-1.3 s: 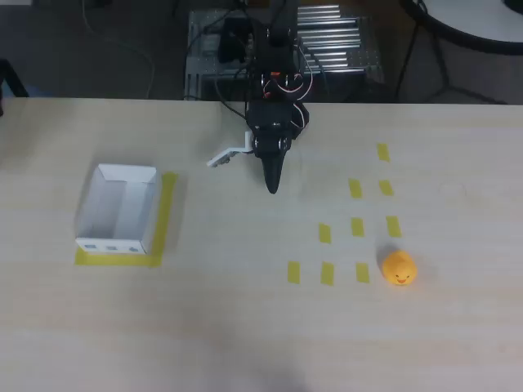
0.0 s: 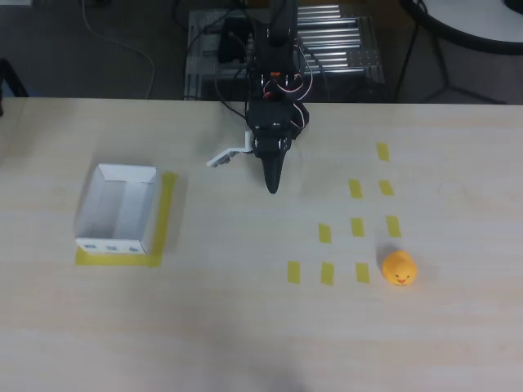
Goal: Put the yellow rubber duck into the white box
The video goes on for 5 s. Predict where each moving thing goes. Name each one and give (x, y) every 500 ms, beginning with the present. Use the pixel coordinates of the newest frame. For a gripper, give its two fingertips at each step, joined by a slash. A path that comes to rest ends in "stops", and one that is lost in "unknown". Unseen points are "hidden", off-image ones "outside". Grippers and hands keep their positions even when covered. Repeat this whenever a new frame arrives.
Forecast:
yellow rubber duck: (400, 268) (400, 268) (400, 268) (400, 268) (400, 268) (400, 268) (399, 268) (398, 268) (394, 265) (315, 199) (235, 163)
gripper: (273, 194)/(273, 194) (273, 194)/(273, 194) (273, 194)/(273, 194) (273, 185)/(273, 186) (318, 190)/(359, 214) (353, 234)/(398, 268) (373, 251)/(421, 285) (378, 254)/(422, 284) (385, 264)/(398, 272) (349, 231)/(355, 236) (155, 132)/(150, 131)

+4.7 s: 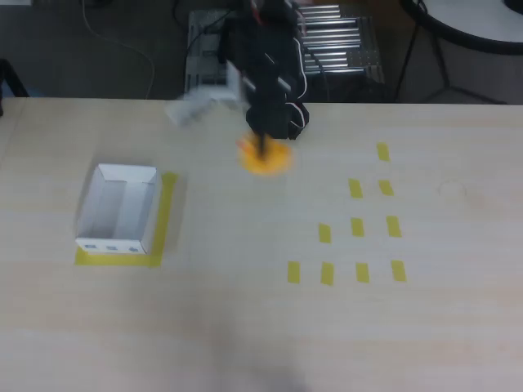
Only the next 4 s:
yellow rubber duck: (265, 155) (215, 168) (166, 181) (116, 194) (115, 201) stops
gripper: (260, 164)/(259, 164) (133, 156)/(126, 157) (121, 180)/(114, 184) (119, 191)/(106, 200) (116, 194)/(92, 209) (141, 133)/(140, 132) (271, 180)/(271, 180) (272, 192)/(272, 192) (272, 192)/(272, 192)

